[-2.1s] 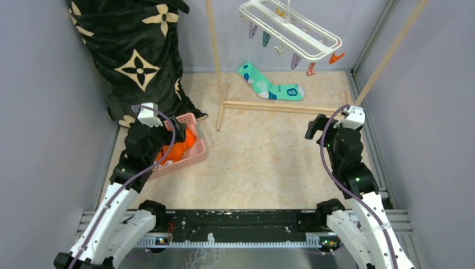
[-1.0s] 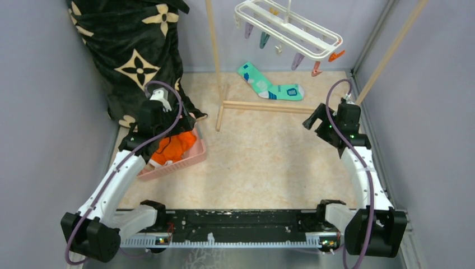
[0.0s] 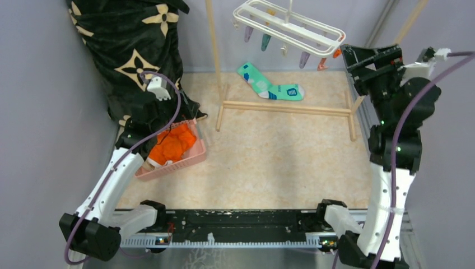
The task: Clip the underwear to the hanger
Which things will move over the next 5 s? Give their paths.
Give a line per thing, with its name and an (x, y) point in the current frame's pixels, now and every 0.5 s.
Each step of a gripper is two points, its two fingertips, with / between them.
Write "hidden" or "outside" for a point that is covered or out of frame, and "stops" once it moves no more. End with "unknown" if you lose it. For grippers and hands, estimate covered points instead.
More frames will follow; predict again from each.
white clip hanger: (289, 30) (289, 32) (289, 33) (290, 32) (291, 28) (290, 22) (278, 25) (270, 37) (269, 61) (269, 96) (263, 130)
robot's left gripper: (179, 106)/(198, 104) (178, 104)/(197, 103) (179, 104)/(197, 103) (179, 104)/(197, 103) (182, 103)/(201, 102) (188, 85)/(206, 85) (193, 70)/(211, 70) (195, 70)/(212, 72) (195, 72)/(212, 75) (186, 84)/(205, 86) (189, 96)/(207, 97)
robot's right gripper: (343, 45)/(351, 63) (331, 42)/(332, 61) (328, 41)/(328, 54) (323, 43)/(323, 50) (320, 41)/(320, 43) (320, 33)/(320, 34) (314, 32)/(315, 32) (312, 35)/(312, 34) (311, 49)/(312, 49) (305, 94)/(305, 96) (297, 128)/(298, 130)

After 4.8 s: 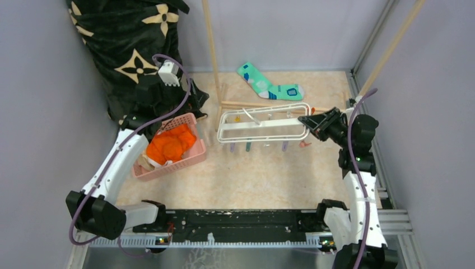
white clip hanger: (264, 125) (261, 140) (262, 148) (265, 150) (265, 150) (265, 150) (266, 147) (266, 132) (266, 126) stops
robot's left gripper: (189, 93)/(207, 95) (190, 99)/(208, 100) (191, 100)/(208, 101) (190, 101)/(208, 101) (180, 105)/(198, 103) (157, 124)/(177, 116) (150, 132)/(170, 122) (156, 142)/(174, 133) (164, 160)/(179, 151) (166, 163)/(176, 155) (170, 163)/(172, 161)
robot's right gripper: (300, 117)/(301, 119) (294, 139)/(295, 141) (297, 143)/(300, 148) (308, 149)/(319, 161) (307, 126)/(323, 134) (241, 160)/(258, 159) (254, 158)/(269, 160) (251, 143)/(266, 144) (244, 132)/(259, 131) (247, 137)/(262, 137) (249, 137)/(264, 137)

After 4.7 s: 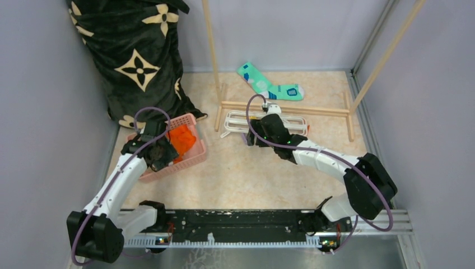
orange underwear: (171, 145) (174, 141) (177, 138) (186, 137) (198, 139) (209, 140) (221, 137) (264, 129) (258, 133) (264, 131) (264, 129)
robot's left gripper: (167, 164)/(177, 157) (168, 160)/(168, 160) (163, 131)/(163, 131) (207, 112)/(207, 112) (220, 113)/(220, 113) (219, 117)/(219, 117) (202, 111)/(221, 116) (212, 123)/(231, 133) (228, 119)/(246, 130) (231, 124)/(247, 136) (236, 124)/(251, 134)
robot's right gripper: (247, 137)/(262, 136) (249, 136)/(264, 135) (253, 134)/(269, 131) (255, 131)/(270, 119) (229, 127)/(239, 111) (215, 125)/(221, 116) (226, 114)/(227, 114) (259, 104)/(260, 104) (265, 108)/(265, 108) (267, 105)/(268, 104) (267, 104)/(268, 103)

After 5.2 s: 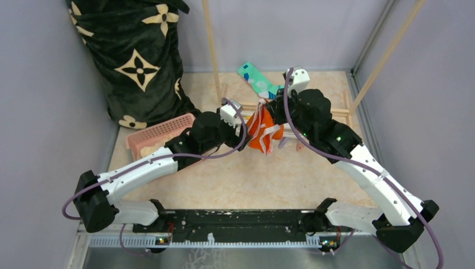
orange underwear: (264, 129) (265, 128) (260, 130) (254, 134) (243, 144) (231, 148) (246, 144) (251, 142) stops
pink plastic basket: (168, 147) (168, 147) (168, 147) (168, 147) (168, 147) (168, 147) (168, 147) (168, 147) (167, 147) (160, 145) (154, 146)
robot's left gripper: (237, 126)/(252, 135) (234, 125)/(244, 130) (229, 121)/(229, 121) (212, 100)/(212, 100) (195, 119)/(195, 119) (205, 102)/(205, 102) (277, 109)/(286, 120) (232, 101)/(251, 111) (208, 145)/(224, 141) (212, 157)/(226, 151) (208, 156)/(223, 150)
robot's right gripper: (267, 104)/(267, 103) (268, 103)/(269, 103) (272, 105)/(272, 104) (270, 121)/(270, 121) (263, 134)/(264, 134) (247, 159)/(247, 159) (283, 162)/(294, 166) (287, 136)/(301, 138) (273, 118)/(283, 117) (270, 115)/(280, 113) (269, 115)/(279, 113)

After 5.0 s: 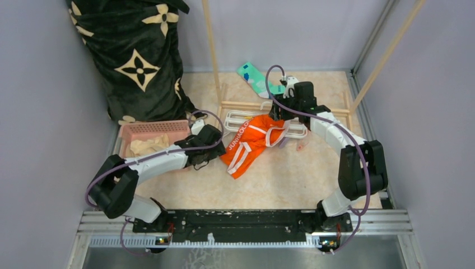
orange underwear: (251, 142) (251, 142) (251, 142) (250, 142) (249, 140) (247, 140) (246, 155) (248, 183) (252, 179) stops
robot's left gripper: (207, 156)/(223, 149) (215, 158)/(228, 152) (224, 153)/(224, 153) (220, 152)/(220, 152) (218, 150)/(218, 150) (216, 139)/(216, 139) (211, 135)/(211, 135) (208, 167)/(208, 167) (212, 154)/(222, 155) (213, 148)/(224, 149) (215, 175)/(225, 177)
robot's right gripper: (269, 115)/(279, 113) (271, 115)/(280, 113) (271, 115)/(281, 113) (268, 117)/(277, 114) (273, 116)/(273, 116) (275, 113)/(275, 113) (278, 141)/(278, 141) (294, 183)/(295, 183) (298, 167)/(305, 170) (281, 152)/(286, 153) (279, 178)/(285, 179)

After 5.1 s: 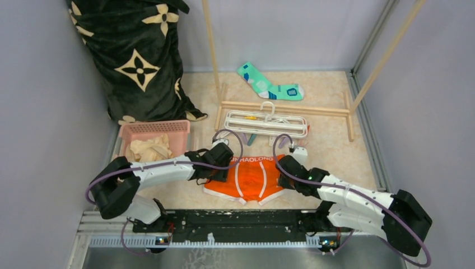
robot's left gripper: (215, 175)/(226, 177) (212, 178)/(224, 178) (206, 165)/(223, 165) (200, 105)/(220, 101) (195, 71)/(216, 64) (194, 72)/(215, 65) (199, 89)/(220, 85) (206, 122)/(225, 122) (219, 118)/(234, 117) (221, 127)/(232, 126) (227, 128)/(233, 128)
robot's right gripper: (279, 180)/(285, 181) (273, 197)/(279, 198) (283, 156)/(292, 158) (279, 162)/(288, 163) (277, 164)/(284, 164) (286, 162)/(288, 162) (281, 142)/(292, 142) (274, 129)/(285, 128) (275, 132)/(286, 132) (277, 134)/(288, 134) (276, 138)/(286, 139)

